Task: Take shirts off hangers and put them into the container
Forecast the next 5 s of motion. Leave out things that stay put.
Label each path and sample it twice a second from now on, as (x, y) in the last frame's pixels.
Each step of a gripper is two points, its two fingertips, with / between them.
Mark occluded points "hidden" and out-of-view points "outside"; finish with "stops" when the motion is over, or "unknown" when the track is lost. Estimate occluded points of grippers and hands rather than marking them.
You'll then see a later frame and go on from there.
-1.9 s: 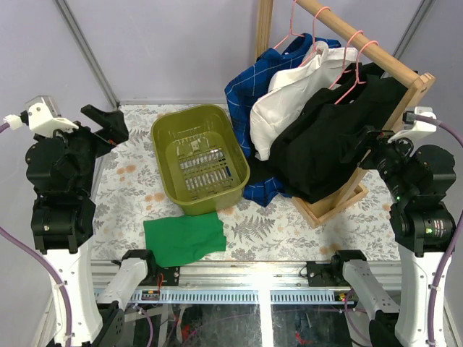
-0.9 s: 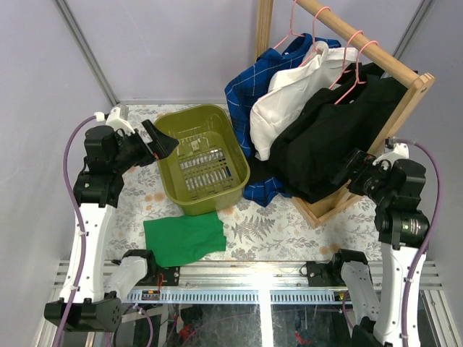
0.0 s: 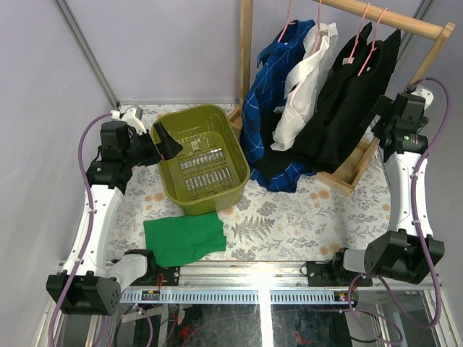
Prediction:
wooden clothes rack: (341, 98) (340, 88) (340, 88) (339, 86) (336, 82) (334, 81) (332, 80) stops
olive green plastic basket: (200, 159) (200, 159) (200, 159) (200, 159) (198, 156) (191, 148) (185, 140) (179, 132) stops
green cloth: (184, 239) (184, 239) (184, 239) (184, 239) (184, 239) (184, 239) (184, 239) (184, 239) (182, 236) (179, 233) (177, 231)
black shirt: (318, 102) (319, 95) (319, 95) (320, 94) (321, 92) stops
black shirt: (349, 103) (347, 89) (347, 89) (347, 87) (346, 84) stops
pink wire hanger: (357, 40) (353, 33) (353, 33) (352, 32) (352, 29) stops
pink wire hanger: (372, 49) (370, 38) (370, 38) (369, 37) (367, 34) stops
robot's left gripper: (159, 152)/(181, 146) (150, 158)/(173, 149) (148, 165)/(171, 155) (152, 164)/(174, 154) (213, 177)/(233, 181) (247, 206)/(270, 215) (189, 180)/(214, 176) (189, 178)/(214, 174) (207, 171)/(229, 171) (236, 213)/(259, 218) (196, 236)/(219, 227)
robot's right gripper: (368, 121)/(394, 135) (373, 104)/(399, 114) (349, 152)/(370, 166) (328, 163)/(343, 179) (339, 145)/(353, 160) (355, 144)/(372, 161) (354, 135)/(373, 149) (345, 114)/(362, 119) (300, 131)/(314, 126) (294, 131)/(311, 127) (298, 130)/(317, 128)

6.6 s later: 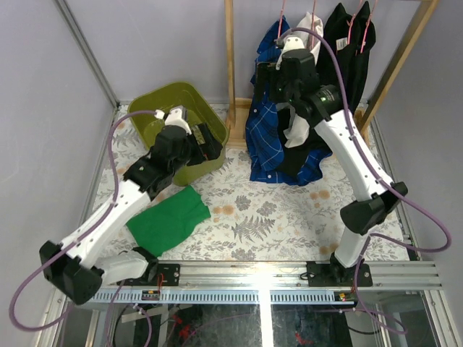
olive green plastic basket: (179, 134) (177, 140) (176, 147) stops
robot's left gripper: (195, 150)/(219, 144) (157, 166)/(179, 152) (154, 168)/(175, 153) (170, 160)/(188, 151) (172, 163)/(190, 153) (166, 170)/(187, 160) (165, 172)/(186, 162) stops
robot's right gripper: (255, 89)/(283, 87) (264, 83)/(285, 82) (270, 78)/(281, 78) (277, 66)/(289, 64) (289, 56)/(289, 56) (271, 72)/(294, 70) (268, 76)/(290, 74) (279, 60)/(297, 58) (281, 75)/(282, 75) (281, 69)/(281, 69) (282, 62)/(282, 62)

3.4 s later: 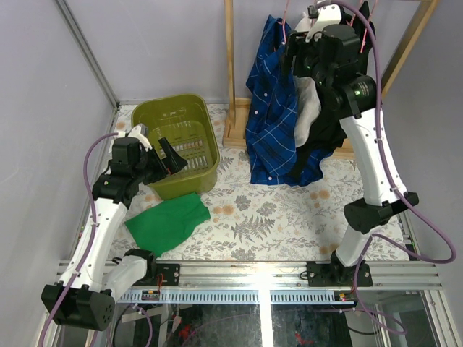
olive green plastic basket: (176, 147) (176, 147) (176, 147) (176, 147) (176, 147) (175, 146) (174, 145) (167, 143) (163, 142) stops
blue plaid shirt: (282, 100) (281, 100) (280, 95) (279, 96) (278, 105) (283, 119) (293, 136) (290, 151) (284, 170) (279, 193) (278, 192)
white shirt: (305, 80) (304, 80) (304, 78) (304, 79) (304, 81) (304, 85) (304, 90) (305, 92) stops
pink wire hanger: (283, 31) (281, 31) (281, 27) (281, 30) (275, 44) (293, 74) (329, 117) (318, 133) (293, 144) (265, 161) (260, 159)
pink wire hanger: (313, 32) (313, 32) (313, 32) (313, 32) (313, 33) (314, 35) (317, 37) (318, 39) stops
robot's left gripper: (164, 171)/(186, 161) (163, 171)/(185, 162) (163, 172)/(185, 162) (162, 171)/(184, 162) (162, 167)/(183, 159) (194, 162)/(212, 157) (233, 169)/(256, 166) (208, 166)/(232, 159) (187, 166)/(209, 158) (218, 148)/(235, 158) (250, 141)/(262, 156)
robot's right gripper: (281, 56)/(303, 54) (278, 76)/(282, 75) (282, 70)/(282, 70) (281, 64)/(282, 64) (288, 89)/(289, 89) (305, 141)/(305, 141) (327, 168)/(327, 168) (318, 180)/(319, 180) (319, 181)/(319, 181) (288, 201)/(289, 201) (285, 197)/(285, 197)

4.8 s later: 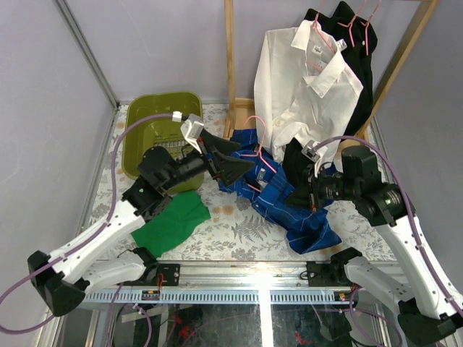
blue plaid shirt: (279, 192) (274, 192) (269, 191) (271, 193) (272, 193) (273, 193) (272, 192) (267, 195) (265, 195) stops
pink wire hanger: (260, 160) (259, 157) (257, 154) (261, 157) (264, 160) (263, 161) (252, 155) (252, 154) (256, 157) (257, 160) (258, 166)
robot's left gripper: (242, 144)/(255, 160) (264, 131)/(268, 135) (266, 137)/(266, 137) (271, 138)/(271, 138) (275, 139)/(275, 139) (269, 144)/(270, 144) (241, 149)/(241, 149) (245, 149)/(246, 149) (240, 147)/(240, 148) (242, 149)/(242, 150) (246, 157)/(246, 157)
robot's right gripper: (285, 200)/(285, 200) (286, 191)/(286, 190) (288, 190)/(304, 176) (292, 169)/(308, 158) (288, 169)/(306, 166) (293, 170)/(294, 170) (306, 160)/(306, 160) (319, 155)/(321, 155) (312, 157)/(319, 157) (294, 167)/(311, 159) (283, 186)/(291, 167)

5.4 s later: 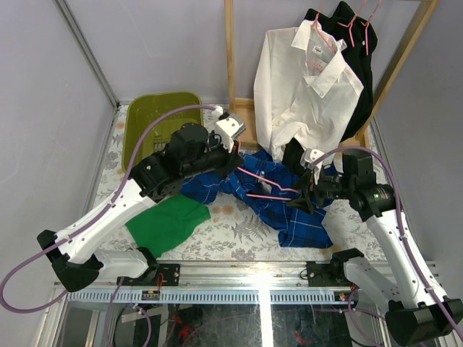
pink wire hanger: (258, 170) (258, 173) (258, 175) (263, 175) (265, 176) (266, 178) (266, 179) (266, 180) (267, 180) (270, 179) (284, 151)
robot's left gripper: (244, 159)/(244, 159) (246, 163)/(246, 163) (235, 155)/(246, 168) (221, 155)/(243, 170) (199, 160)/(226, 159) (201, 168)/(226, 163) (202, 169)/(227, 165) (200, 181)/(224, 176) (196, 180)/(209, 176) (205, 185)/(205, 185) (214, 201)/(214, 201)
robot's right gripper: (286, 203)/(292, 186) (285, 206)/(287, 196) (287, 203)/(287, 203) (295, 202)/(295, 202) (297, 201)/(297, 201) (300, 204)/(300, 204) (299, 204)/(299, 204) (299, 203)/(299, 203) (300, 203)/(300, 203) (304, 203)/(304, 203) (322, 191)/(322, 191)

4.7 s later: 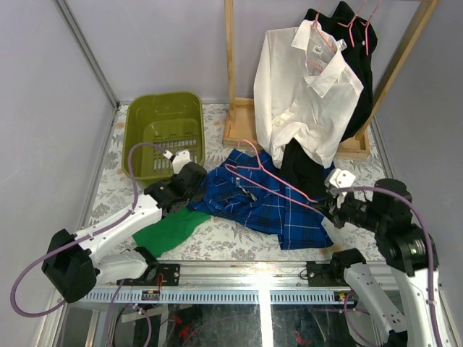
pink wire hanger: (274, 178) (292, 128) (286, 95) (281, 62) (279, 40) (274, 44) (270, 47) stops
robot's left gripper: (198, 191)/(199, 190) (228, 210)/(230, 211) (207, 198)/(230, 199) (198, 192)/(223, 191) (198, 187)/(223, 184) (196, 187)/(221, 184) (199, 190)/(225, 187) (198, 198)/(223, 195) (207, 203)/(221, 202) (215, 203)/(217, 203) (249, 194)/(249, 194)
robot's right gripper: (312, 202)/(312, 202) (323, 167)/(323, 167) (315, 124)/(315, 124) (303, 87)/(303, 87) (292, 65)/(292, 65) (273, 89)/(290, 87) (295, 131)/(316, 127) (274, 187)/(286, 178) (267, 194)/(282, 186) (266, 193)/(266, 193) (259, 211)/(259, 211)

